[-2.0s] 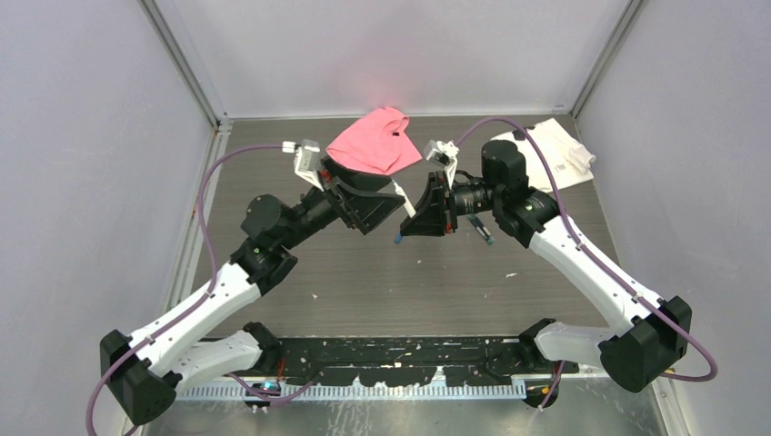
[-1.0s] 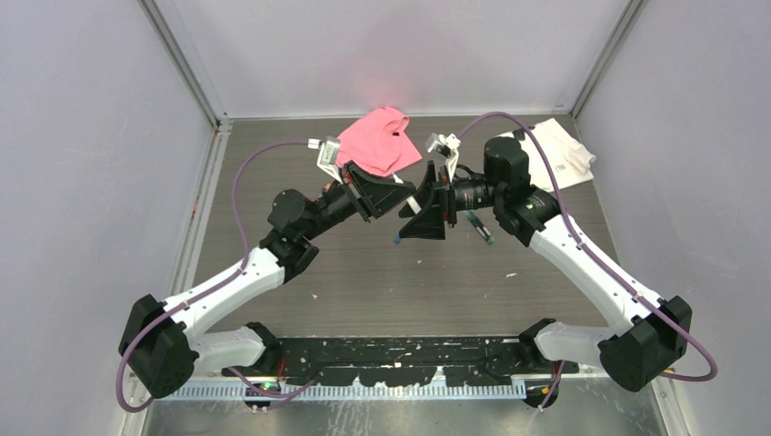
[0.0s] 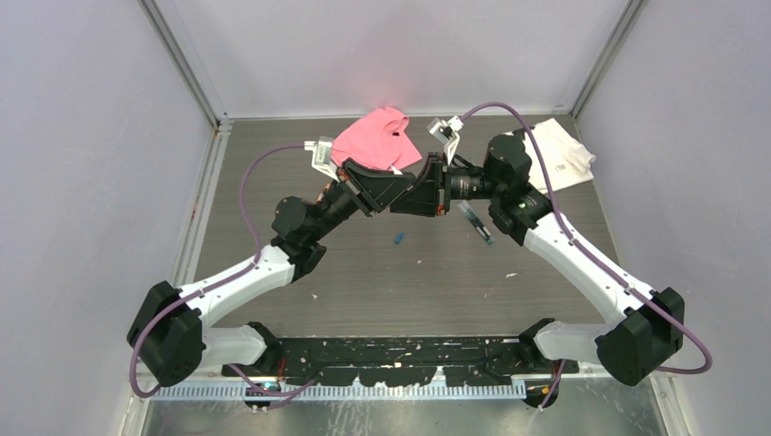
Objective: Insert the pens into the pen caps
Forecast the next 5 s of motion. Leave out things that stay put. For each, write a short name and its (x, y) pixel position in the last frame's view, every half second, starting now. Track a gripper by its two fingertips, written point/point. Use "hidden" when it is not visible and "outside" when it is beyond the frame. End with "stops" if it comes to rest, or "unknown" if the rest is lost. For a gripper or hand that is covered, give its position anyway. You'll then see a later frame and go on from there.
white marker with blue tip: (407, 187) (419, 191) (442, 199) (453, 208) (459, 216) (459, 216) (458, 217) (458, 221) (445, 221) (423, 218) (410, 208)
blue pen cap: (399, 238) (399, 238) (399, 238) (399, 238) (399, 238) (399, 238) (399, 238) hidden hidden (382, 185) (381, 172)
robot's left gripper: (413, 174)/(413, 175) (396, 172)/(403, 180) (363, 200)/(381, 206) (387, 229)/(401, 230) (398, 228)/(411, 231) (396, 236)/(403, 239) (397, 236)/(404, 238) (400, 237)/(402, 238) (396, 208)/(398, 208) (380, 183)/(381, 183) (380, 170)/(380, 169)
robot's right gripper: (390, 208)/(390, 205) (392, 212)/(392, 210) (422, 220)/(423, 218) (446, 235)/(448, 233) (448, 235)/(450, 233) (447, 235)/(449, 233) (446, 236)/(448, 234) (447, 238)/(448, 236) (447, 250)/(448, 246) (411, 235)/(412, 231) (398, 225)/(400, 222)

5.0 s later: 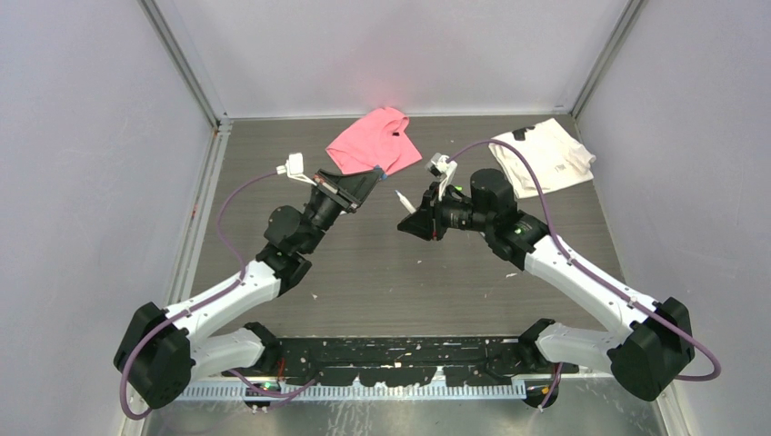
white marker with blue tip: (411, 208) (406, 203) (405, 202) (405, 200) (405, 195) (407, 187) (410, 185) (412, 192) stops
blue pen cap: (381, 172) (385, 175) (387, 177) (389, 177) (391, 172) (394, 161) (396, 157) (397, 167) stops
robot's left gripper: (379, 170)/(380, 169) (382, 171)/(383, 171) (385, 173)/(386, 173) (389, 174)/(389, 174) (392, 173)/(392, 173) (394, 159)/(394, 160) (383, 168)/(391, 177) (383, 137)/(392, 158) (404, 139)/(408, 150) (410, 141)/(410, 148) (413, 147)/(413, 150)
robot's right gripper: (398, 226)/(401, 223) (392, 219)/(394, 216) (389, 219)/(392, 216) (388, 215)/(391, 213) (386, 211)/(388, 208) (383, 200)/(384, 197) (385, 197)/(386, 193) (387, 207)/(387, 202) stops

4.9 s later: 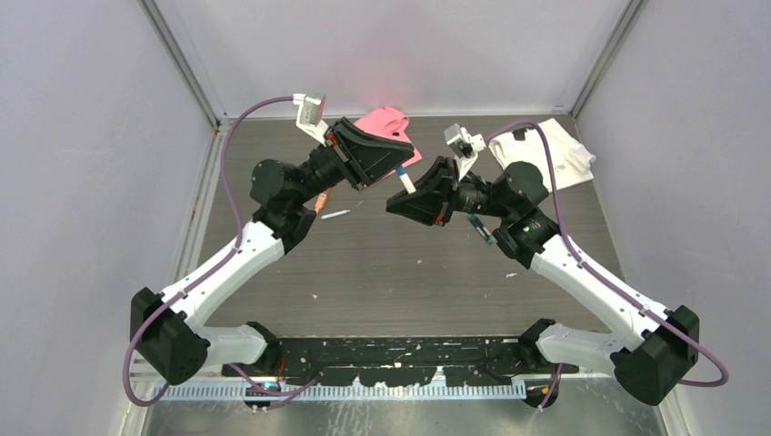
white marker with blue tip: (412, 191) (411, 190) (409, 182) (411, 173) (412, 160) (415, 162) (421, 182) (418, 193) (418, 193) (419, 188) (422, 178)
blue pen cap: (399, 167) (396, 167) (395, 158) (390, 152) (388, 142) (393, 145) (403, 163) (404, 170) (404, 167) (406, 160) (410, 150)
robot's left gripper: (412, 145)/(412, 148) (411, 150)/(411, 153) (413, 140)/(413, 142) (404, 136)/(405, 138) (403, 126)/(404, 128) (411, 132)/(411, 134) (415, 151)/(416, 152) (413, 157)/(414, 157) (402, 157)/(408, 155) (380, 170)/(387, 181) (414, 208)/(424, 222)
robot's right gripper: (387, 205)/(387, 200) (387, 206)/(387, 202) (389, 197)/(388, 192) (387, 186)/(386, 182) (385, 176)/(384, 172) (388, 179)/(387, 175) (384, 185)/(384, 181) (385, 192)/(385, 189) (385, 191)/(385, 187) (387, 184)/(387, 181) (390, 170)/(390, 167)

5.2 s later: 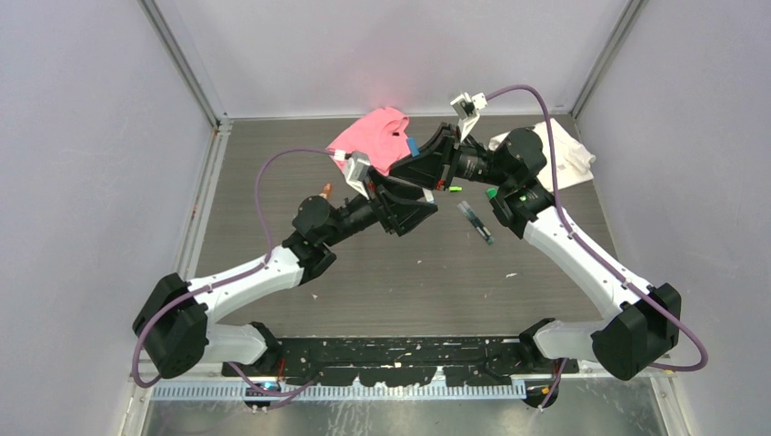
robot's left gripper: (427, 191)/(437, 205) (438, 190)/(439, 192) (433, 189)/(434, 192) (432, 187)/(433, 189) (433, 186)/(434, 188) (414, 182)/(421, 198) (375, 146)/(385, 174) (397, 127)/(406, 136) (405, 127)/(408, 132) (414, 133)/(416, 137) (418, 138)/(419, 139)
robot's right gripper: (390, 169)/(390, 166) (390, 168)/(391, 164) (393, 172)/(393, 166) (396, 180)/(396, 173) stops

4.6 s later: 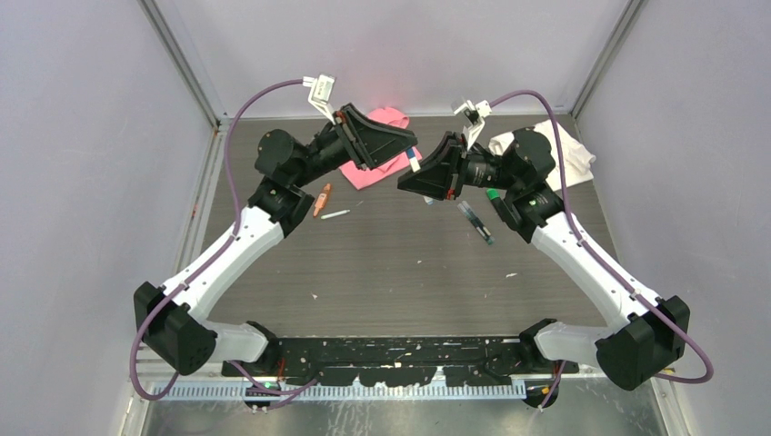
white marker with blue tip: (420, 178) (420, 177) (419, 175) (420, 176) (422, 177) (427, 179) (447, 202) (467, 226) (465, 234) stops
blue pen cap: (410, 152) (413, 149) (415, 146) (414, 146) (412, 149) (415, 153) (436, 180) (457, 207) hidden hidden hidden
robot's left gripper: (414, 134)/(416, 137) (419, 138)/(420, 139) (428, 137)/(429, 138) (425, 139)/(425, 140) (426, 142)/(425, 143) (413, 154)/(417, 155) (359, 163)/(373, 169) (344, 200)/(365, 199) (344, 206)/(366, 203) (340, 206)/(368, 213) (328, 207)/(352, 222)
robot's right gripper: (398, 182)/(398, 179) (398, 180)/(399, 177) (401, 178)/(401, 175) (402, 180)/(402, 177) (406, 182)/(404, 180) (405, 177)/(405, 174) (431, 213)/(434, 210) (459, 232)/(463, 229) (463, 228)/(473, 223) (457, 203)/(470, 196) (462, 214)/(473, 211)

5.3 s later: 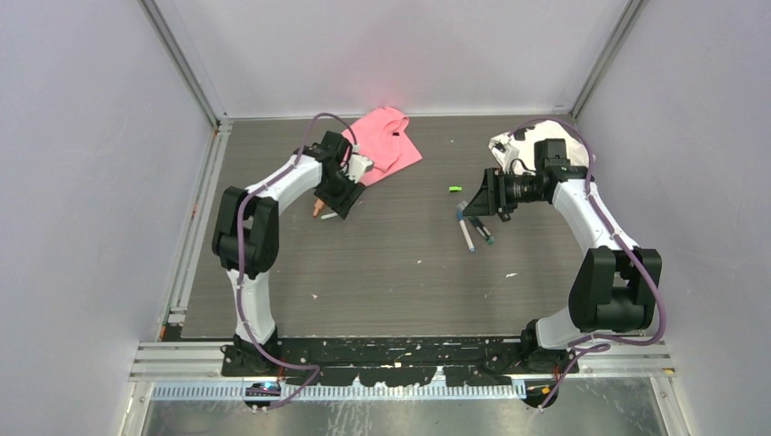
thin white pen: (336, 214) (336, 214) (336, 217) (347, 222) (359, 213) (361, 221) (364, 229) stops
robot's left gripper: (332, 206)/(345, 216) (332, 214)/(340, 220) (334, 218)/(337, 221) (347, 222)/(349, 222) (374, 209)/(376, 209) (366, 228)/(367, 228) (364, 233)/(365, 233) stops
robot's right gripper: (463, 213)/(475, 211) (462, 212)/(473, 211) (462, 212)/(472, 211) (461, 216)/(471, 215) (464, 215)/(474, 206) (472, 202)/(471, 188) (460, 204)/(456, 190) (459, 198)/(455, 183) (457, 193)/(451, 178) (452, 192)/(449, 182) (450, 190)/(447, 183)

